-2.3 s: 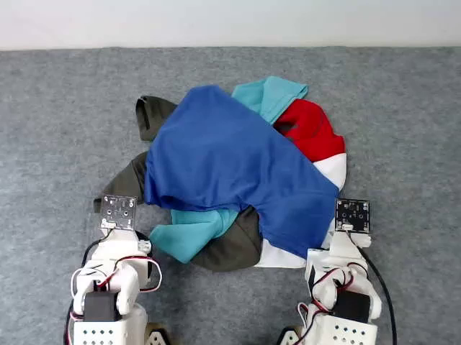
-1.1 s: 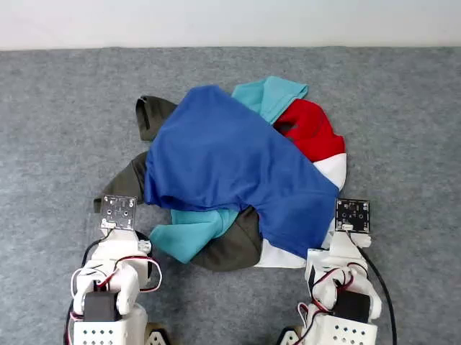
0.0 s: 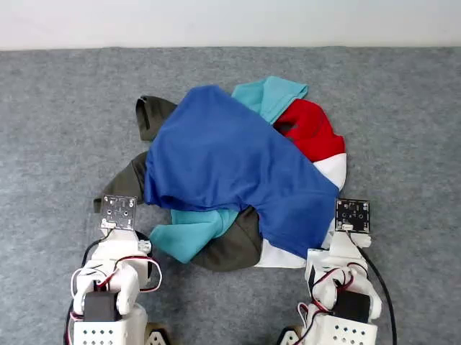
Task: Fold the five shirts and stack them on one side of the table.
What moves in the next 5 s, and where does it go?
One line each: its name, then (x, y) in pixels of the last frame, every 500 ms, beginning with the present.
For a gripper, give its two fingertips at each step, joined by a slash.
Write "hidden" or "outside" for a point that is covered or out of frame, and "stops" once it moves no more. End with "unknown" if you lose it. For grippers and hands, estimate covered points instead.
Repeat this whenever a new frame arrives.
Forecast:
left gripper: (130, 234)/(137, 234) (130, 234)/(137, 234) (130, 234)/(137, 234) (120, 218)/(127, 217) (108, 197)/(115, 196) (102, 194)/(109, 194) (112, 178)/(120, 178) (135, 164)/(143, 166) (179, 159)/(188, 163) (222, 160)/(236, 168) (229, 175)/(239, 182)
right gripper: (333, 240)/(341, 241) (333, 240)/(341, 241) (333, 240)/(341, 241) (333, 240)/(341, 241) (333, 240)/(341, 241) (333, 240)/(341, 241) (323, 240)/(330, 241) (341, 223)/(349, 224) (370, 217)/(378, 219) (395, 214)/(403, 216) (392, 215)/(400, 217)

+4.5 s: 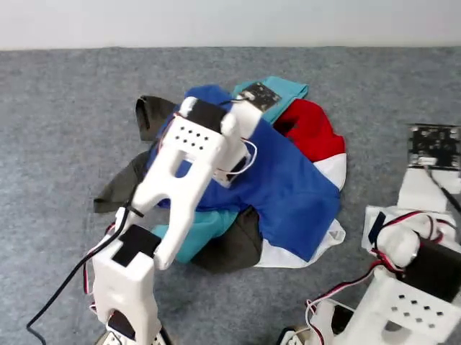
blue shirt: (238, 170) (238, 172) (225, 173) (163, 171) (100, 169) (38, 177) (9, 211) hidden hidden (10, 189) (10, 189)
turquoise shirt: (229, 169) (229, 169) (218, 169) (165, 168) (111, 167) (61, 161) (31, 164) (12, 177) hidden hidden hidden
dark olive shirt: (193, 183) (193, 183) (184, 183) (137, 185) (90, 187) (47, 187) (26, 183) (20, 171) hidden hidden hidden
red shirt: (274, 151) (274, 152) (266, 153) (229, 154) (191, 155) (149, 163) (98, 195) (78, 207) (74, 209) stops
white printed shirt: (277, 198) (277, 198) (275, 197) (265, 195) (255, 192) (246, 191) stops
left gripper: (222, 160)/(236, 168) (229, 175)/(239, 182) (219, 187)/(226, 192) (141, 187)/(147, 189) (63, 186)/(67, 185) (0, 185)/(4, 183) outside outside outside (30, 164)/(66, 158) (80, 175)/(119, 178)
right gripper: (395, 214)/(403, 216) (392, 215)/(400, 217) (391, 216)/(399, 217) (397, 217)/(405, 219) (403, 218)/(411, 220) (408, 219)/(416, 221) (408, 219)/(416, 221) (408, 220)/(416, 221) (406, 221)/(414, 222) stops

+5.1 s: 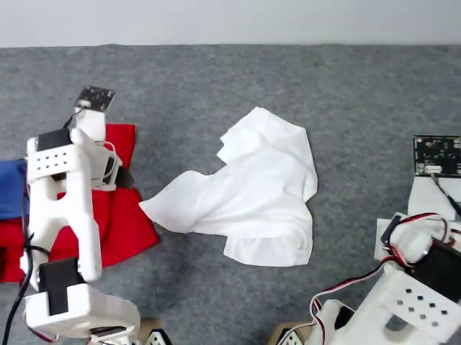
blue shirt: (10, 189) (10, 189) (10, 189) (11, 184) (11, 179) (12, 175) (12, 175) hidden (12, 175) (12, 175) hidden
red shirt: (73, 210) (73, 210) (66, 213) (45, 219) (24, 225) (15, 230) (20, 232) stops
left gripper: (92, 178)/(132, 183) (95, 193)/(134, 199) (97, 188)/(106, 190) outside outside outside outside (74, 162)/(93, 161) (110, 182)/(129, 187) (84, 200)/(115, 201) (58, 217)/(88, 212)
right gripper: (404, 222)/(412, 224) (404, 222)/(412, 224) (404, 222)/(412, 224) (404, 222)/(412, 224) (404, 222)/(412, 224) (404, 222)/(412, 224) (397, 221)/(405, 222) (354, 221)/(362, 219) (287, 222)/(297, 212) (243, 216)/(257, 200) (207, 207)/(224, 186)

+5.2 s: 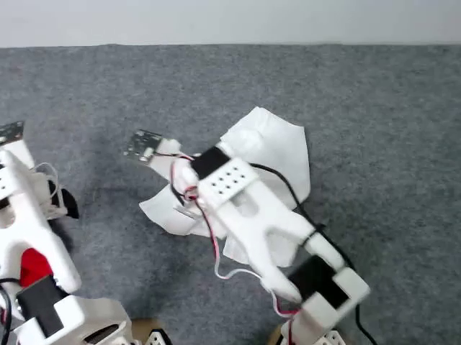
white printed shirt: (243, 193) (243, 193) (243, 193) (243, 193) (249, 189) (256, 188) (286, 196) (304, 200) stops
left gripper: (48, 224)/(78, 216) (36, 232)/(67, 221) (27, 237)/(55, 225) (27, 237)/(55, 225) (27, 237)/(55, 225) (36, 230)/(66, 219) (95, 186)/(125, 184) (146, 147)/(176, 151) (204, 139)/(229, 152) (240, 138)/(269, 156) (238, 139)/(266, 156)
right gripper: (192, 204)/(210, 181) (166, 204)/(180, 180) (145, 215)/(156, 192) (149, 210)/(153, 203) (168, 180)/(172, 175) (203, 170)/(208, 164) (300, 206)/(306, 201) (357, 225)/(364, 221) stops

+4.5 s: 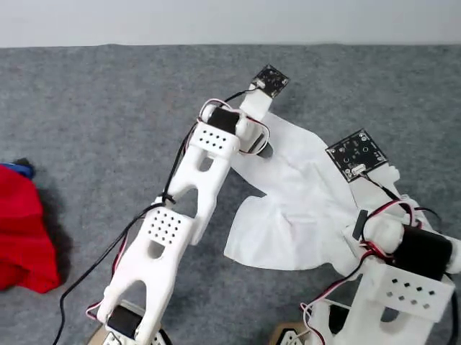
white printed shirt: (304, 200) (304, 200) (304, 200) (304, 200) (303, 199) (300, 198) (285, 198) (268, 198) stops
left gripper: (240, 138)/(269, 156) (238, 139)/(266, 156) (237, 140)/(262, 157) (234, 144)/(254, 158) (227, 152)/(239, 161) (216, 162)/(222, 167) (189, 180)/(196, 185) (176, 196)/(188, 204) (180, 183)/(216, 201) (180, 185)/(201, 195) (184, 157)/(192, 162)
right gripper: (354, 227)/(361, 223) (354, 227)/(361, 223) (354, 227)/(361, 223) (354, 227)/(361, 223) (354, 227)/(361, 223) (351, 227)/(358, 222) (333, 225)/(340, 220) (312, 222)/(318, 217) stops

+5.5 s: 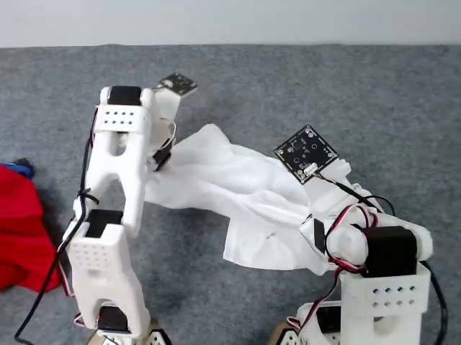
white printed shirt: (255, 198) (254, 199) (252, 201) (251, 202) (251, 202) (252, 198) (255, 180) (260, 158) (264, 137) (275, 150) (277, 210)
left gripper: (151, 167)/(158, 170) (149, 172)/(165, 179) (147, 178)/(173, 189) (146, 183)/(171, 194) (147, 188)/(157, 193) (140, 170)/(147, 174) (108, 134)/(118, 138) (70, 94)/(83, 98) (32, 55)/(49, 59) (14, 87)/(37, 95) (6, 176)/(23, 180)
right gripper: (312, 221)/(318, 215) (312, 221)/(318, 215) (312, 221)/(318, 215) (312, 221)/(318, 215) (312, 221)/(318, 215) (311, 215)/(316, 209) (353, 166)/(358, 161) (407, 106)/(409, 103) (460, 47)/(460, 45) (460, 89)/(460, 88) (460, 172)/(460, 175)

